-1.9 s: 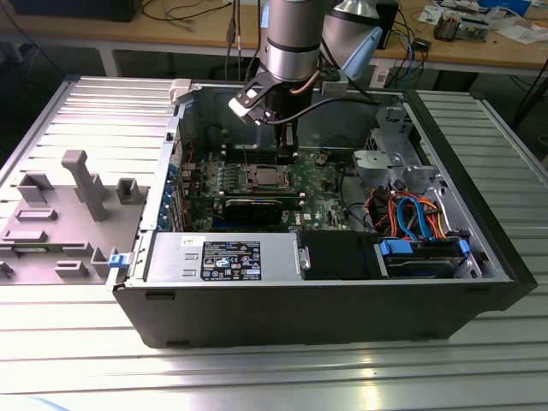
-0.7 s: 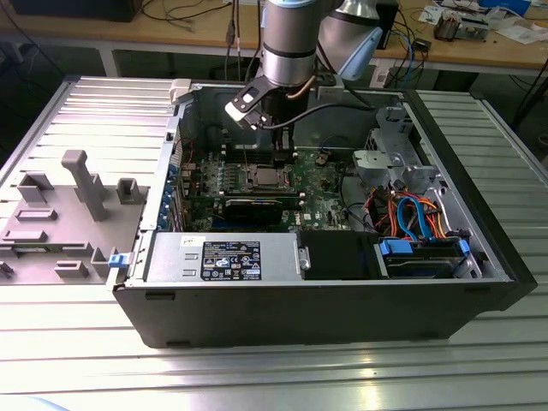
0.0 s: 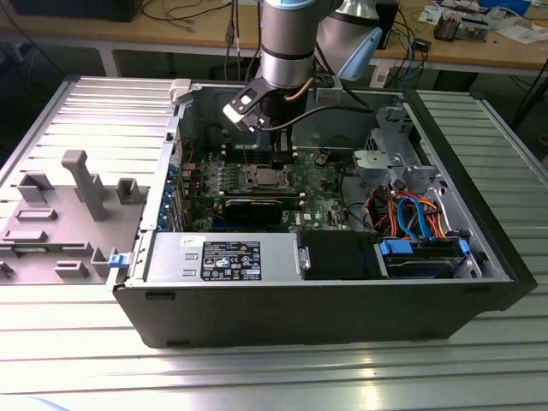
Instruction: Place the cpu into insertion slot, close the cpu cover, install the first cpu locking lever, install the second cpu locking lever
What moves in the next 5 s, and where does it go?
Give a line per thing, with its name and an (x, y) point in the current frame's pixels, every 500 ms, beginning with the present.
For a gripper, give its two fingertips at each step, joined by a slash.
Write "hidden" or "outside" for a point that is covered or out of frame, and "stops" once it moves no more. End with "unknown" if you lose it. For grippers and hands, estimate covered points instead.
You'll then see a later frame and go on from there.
gripper: (277, 171)/(277, 170) (277, 171)/(277, 170) (276, 171)/(275, 170) (271, 171)/(271, 171) (266, 171)/(266, 171) (263, 173)/(263, 172) (260, 174)/(260, 174) (257, 176)/(257, 176) (255, 177)/(255, 176) stops

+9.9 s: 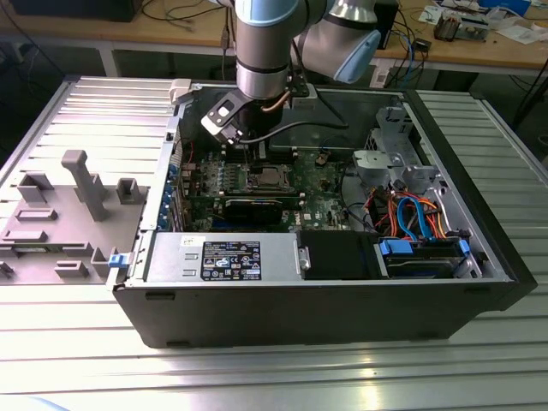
gripper: (257, 175)/(257, 174) (259, 175)/(259, 174) (262, 175)/(262, 174) (268, 175)/(268, 175) stops

